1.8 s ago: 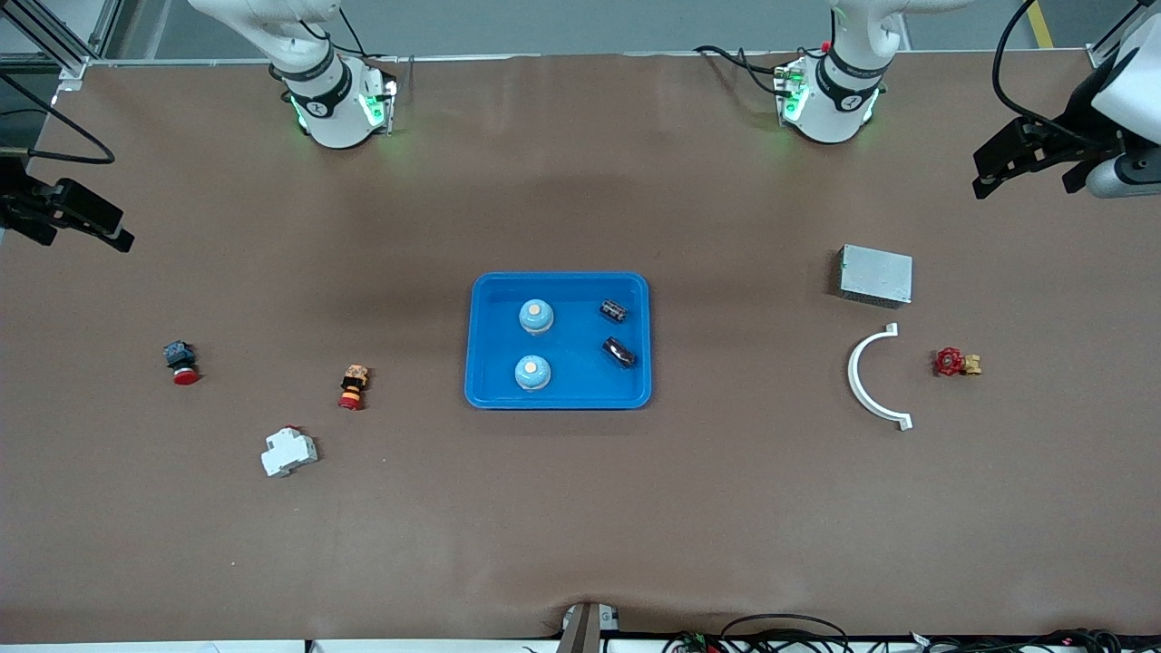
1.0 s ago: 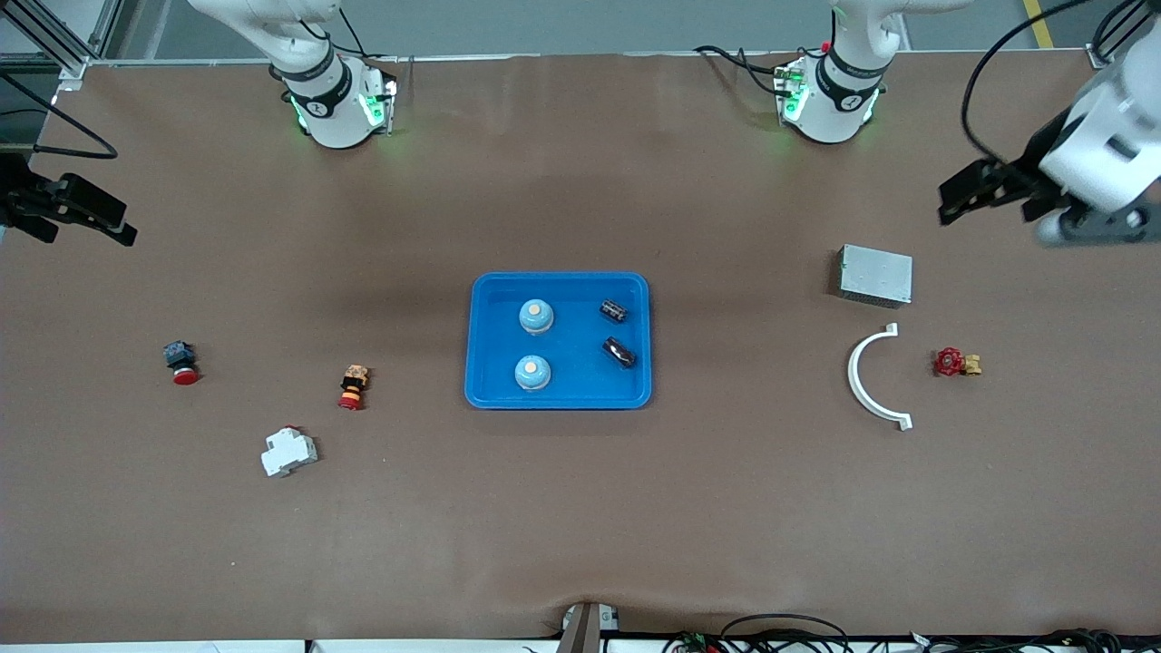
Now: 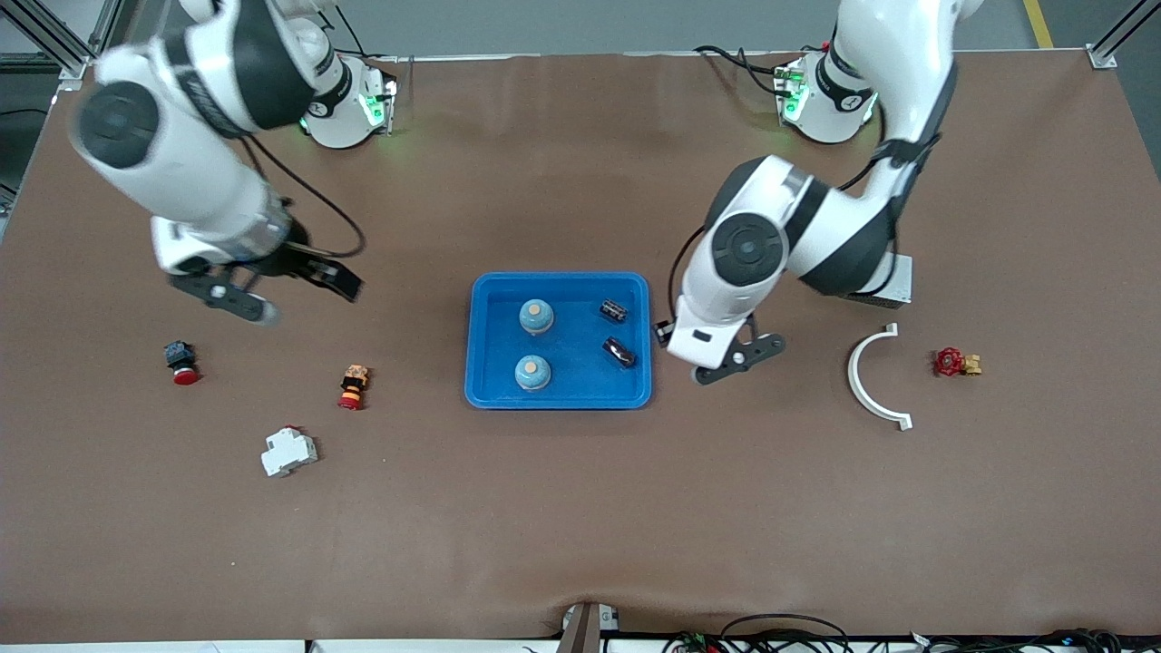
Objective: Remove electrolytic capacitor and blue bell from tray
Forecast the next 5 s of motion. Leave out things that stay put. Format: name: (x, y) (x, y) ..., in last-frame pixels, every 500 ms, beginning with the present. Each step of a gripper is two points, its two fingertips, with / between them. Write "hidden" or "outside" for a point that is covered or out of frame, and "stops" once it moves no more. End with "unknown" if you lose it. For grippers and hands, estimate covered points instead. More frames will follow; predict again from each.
blue bell: (532, 372) (532, 372) (532, 372) (532, 372) (532, 372) (530, 373) (521, 373) (459, 374) (364, 376) (279, 377) (233, 372)
robot's left gripper: (674, 339)/(711, 323) (610, 341)/(639, 319) (600, 334)/(623, 312) (601, 322)/(622, 301) (596, 315)/(618, 293) (597, 317)/(619, 295) (591, 319)/(613, 296) (583, 315)/(611, 281) (584, 306)/(602, 285) (589, 314)/(606, 294) (688, 349)/(707, 326)
robot's right gripper: (296, 272)/(349, 294) (422, 311)/(466, 336) (487, 328)/(526, 355) (503, 349)/(540, 376) (510, 354)/(546, 380) (518, 360)/(545, 379) (518, 361)/(544, 379) (460, 355)/(492, 374) (314, 364)/(352, 372) (230, 378)/(268, 377) (218, 366)/(253, 363)

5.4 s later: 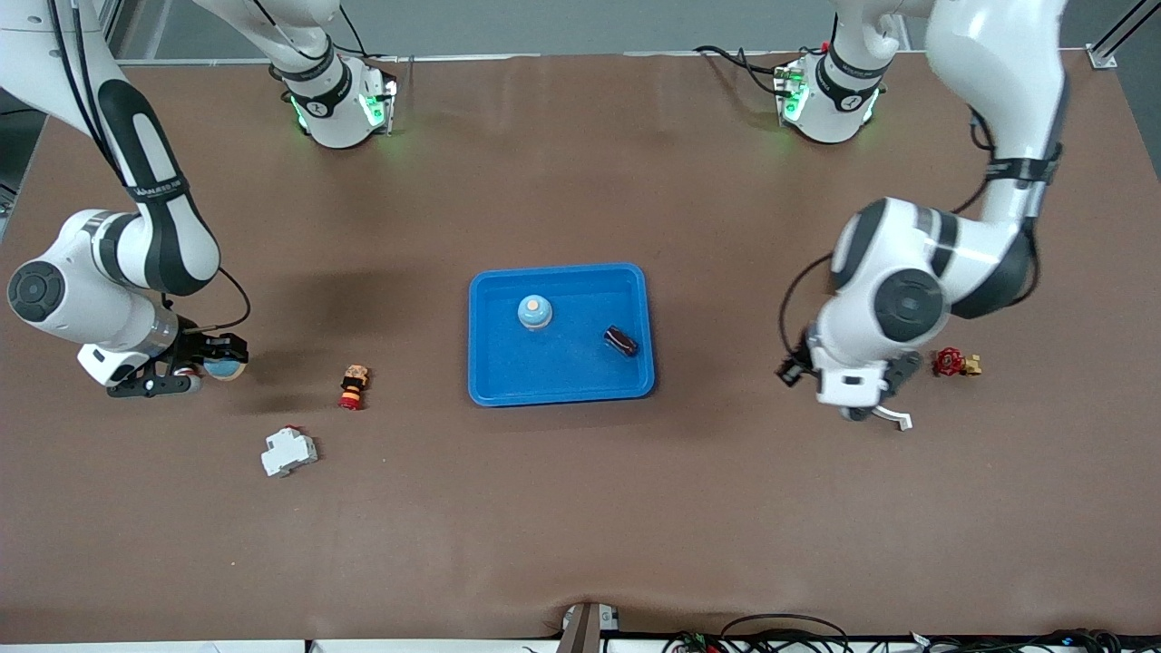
blue bell: (223, 365) (247, 368) (273, 376) (287, 377) stops
black electrolytic capacitor: (793, 370) (893, 370) (907, 369) (896, 370) stops
robot's left gripper: (785, 369)/(808, 348) (882, 369)/(910, 355) (900, 371)/(927, 362) (888, 373)/(915, 366) (883, 383)/(929, 371) (841, 379)/(887, 360) (730, 381)/(768, 348) (654, 389)/(680, 348) (608, 373)/(627, 337) (614, 363)/(626, 339) (613, 361)/(620, 347)
robot's right gripper: (209, 361)/(243, 358) (232, 365)/(262, 362) (261, 375)/(292, 372) (273, 377)/(303, 374) (265, 378)/(306, 374) (237, 359)/(284, 363) (315, 332)/(365, 349) (451, 319)/(495, 341) (491, 303)/(531, 325) (515, 296)/(554, 318) (517, 295)/(554, 317)

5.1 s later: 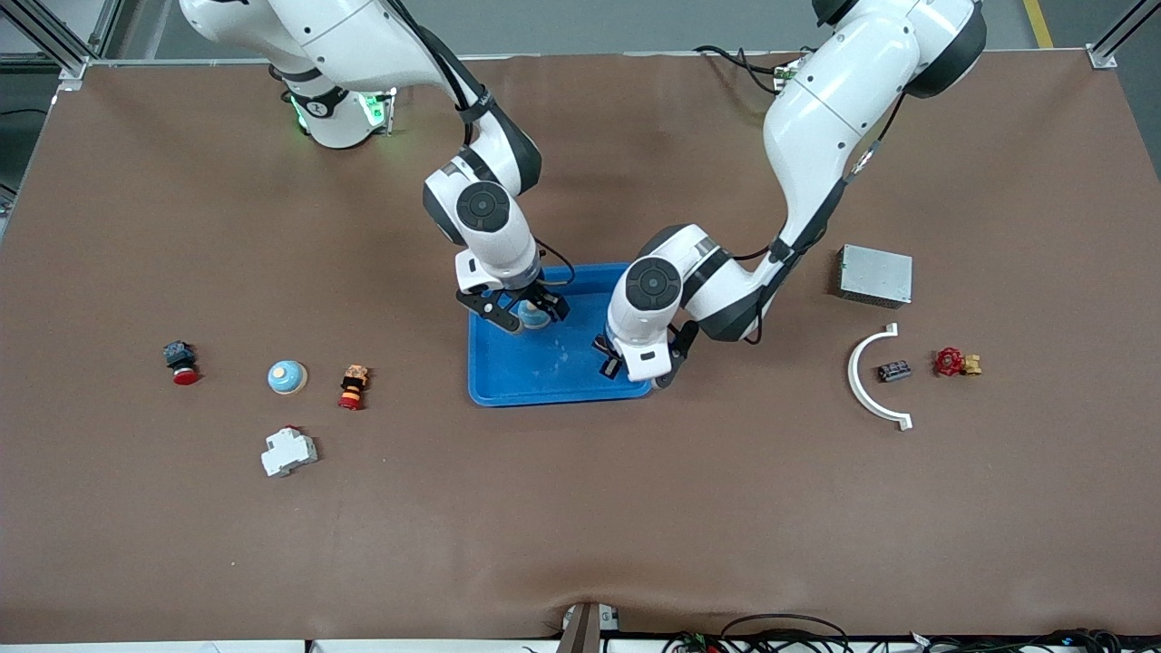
blue bell: (533, 312) (533, 312) (532, 316) (530, 320) (480, 328) (337, 347) (241, 375) (212, 405) (195, 434) (187, 446) (187, 446)
dark brown electrolytic capacitor: (611, 355) (670, 386) (732, 388) (791, 390) (797, 387) (801, 386) (808, 386) (817, 385) (827, 383) stops
robot's left gripper: (614, 365)/(622, 351) (676, 398)/(688, 385) (774, 398)/(791, 391) (799, 394)/(817, 391) (807, 395)/(824, 393) (810, 396)/(828, 395) (817, 397)/(835, 396) (820, 399)/(847, 397) (839, 408)/(894, 402) (886, 404)/(948, 390) (915, 350)/(985, 332)
robot's right gripper: (517, 295)/(555, 316) (520, 297)/(557, 318) (518, 301)/(553, 321) (525, 309)/(550, 325) (484, 311)/(516, 327) (318, 337)/(357, 344) (224, 372)/(263, 367) (191, 409)/(226, 399) (179, 440)/(212, 426) (171, 453)/(204, 438) (174, 454)/(206, 439)

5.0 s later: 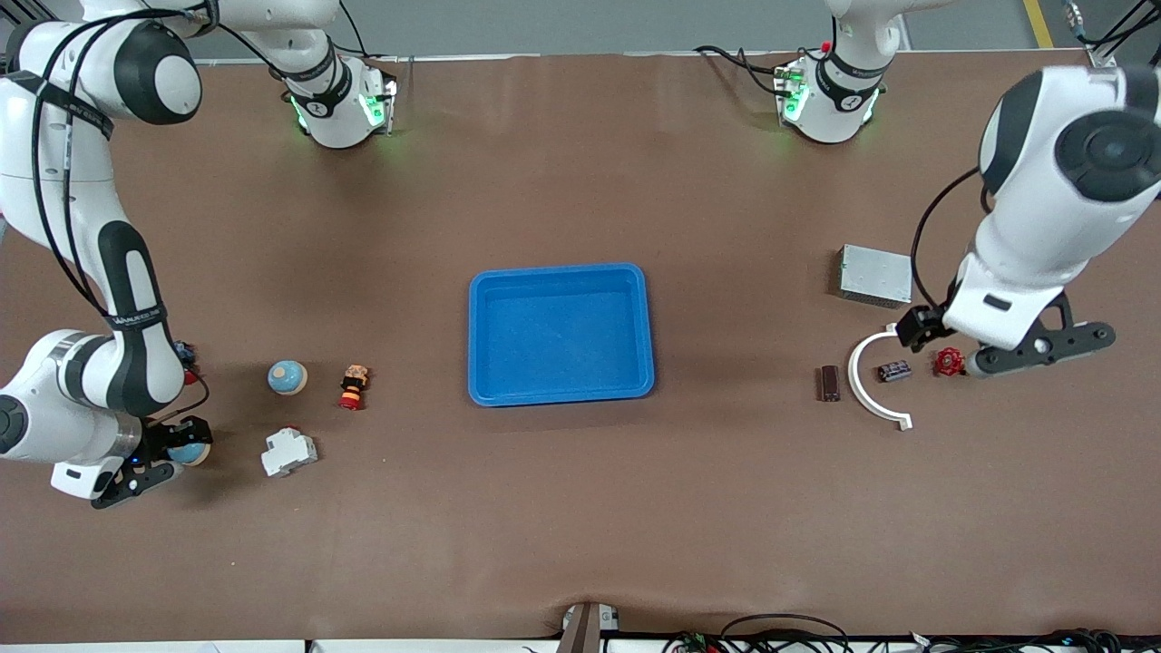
robot's left gripper: (916, 349)/(985, 331) (929, 286)/(1007, 275) (956, 233)/(1038, 226) (974, 210)/(1057, 204) (970, 202)/(1054, 196) (970, 197)/(1054, 191) (969, 187)/(1053, 185) (982, 185)/(1066, 184) stops
robot's right gripper: (174, 454)/(206, 439) (163, 455)/(209, 436) (160, 437)/(208, 424) (115, 418)/(175, 419) (124, 411)/(185, 415) (204, 385)/(261, 395) (147, 355)/(216, 357) (80, 313)/(156, 314) (53, 279)/(128, 280) (68, 259)/(142, 258) (68, 255)/(145, 252)

